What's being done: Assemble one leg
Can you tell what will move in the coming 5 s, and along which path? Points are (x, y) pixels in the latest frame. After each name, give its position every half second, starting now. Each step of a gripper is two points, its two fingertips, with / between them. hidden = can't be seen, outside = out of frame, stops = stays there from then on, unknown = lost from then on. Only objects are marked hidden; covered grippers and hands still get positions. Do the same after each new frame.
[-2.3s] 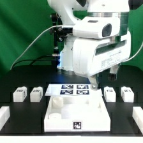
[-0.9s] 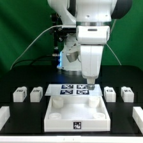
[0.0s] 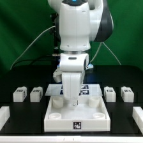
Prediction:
white square tabletop: (77, 113) (73, 115) (71, 116) (76, 116) (107, 122) (109, 122) stops
gripper: (74, 106)/(77, 97) (75, 103)/(75, 100) (75, 101)/(75, 101) (80, 102)/(80, 102) (102, 109)/(102, 109) (103, 110)/(103, 108) (104, 114)/(102, 105) (104, 115)/(102, 105) (103, 112)/(102, 103) (109, 98)/(117, 90) (117, 96)/(136, 92)

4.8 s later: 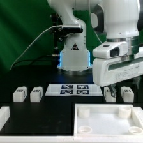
white table leg with tags: (128, 95) (128, 95) (128, 95) (128, 95) (128, 95) (128, 95) (128, 94) (129, 88) (129, 82) (130, 80) (132, 79)
gripper: (117, 96)/(133, 91) (118, 95)/(139, 91) (127, 93)/outside (123, 91)/outside (122, 93)/(142, 92) (121, 95)/(140, 94) (124, 95)/(136, 94) (126, 95)/(135, 94) (125, 88)/(134, 87) (123, 72)/(134, 71) (126, 75)/(137, 73)

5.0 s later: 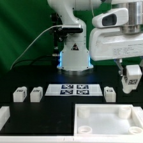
white table leg with tags: (132, 79) (141, 81) (137, 88) (138, 100) (138, 111) (137, 115) (136, 115) (133, 115) stops
gripper: (126, 75)/(137, 73) (136, 73)/outside (131, 81)/outside (131, 96)/outside (131, 104)/outside (131, 108)/outside (130, 108)/outside (122, 109)/outside (122, 109)/outside (122, 107)/outside (120, 108)/outside

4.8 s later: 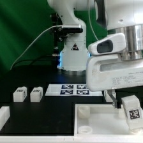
white table leg with tags: (133, 115) (133, 115) (136, 115) (137, 115) stops
gripper: (121, 107)/outside (123, 111)/outside (131, 111)/outside (131, 111)/outside (133, 109)/(142, 114) (135, 109)/(142, 116) (127, 108)/outside (126, 110)/outside (131, 109)/outside (131, 108)/(137, 113) (129, 106)/outside

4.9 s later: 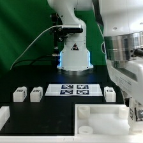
gripper: (131, 107)/(140, 114) (123, 107)/outside (126, 110)/outside (132, 110)/outside (134, 109)/(140, 115) (135, 107)/(142, 117) (126, 108)/outside (125, 109)/outside (132, 109)/outside (136, 108)/(142, 114) (135, 107)/outside

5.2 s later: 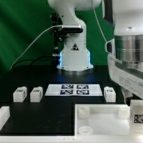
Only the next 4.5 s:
gripper: (131, 106)/outside (124, 109)/outside (124, 111)/outside (131, 110)/outside (134, 109)/(136, 115) (128, 107)/(142, 118) (122, 109)/outside (123, 112)/outside (129, 112)/(140, 117) (136, 111)/(135, 117)

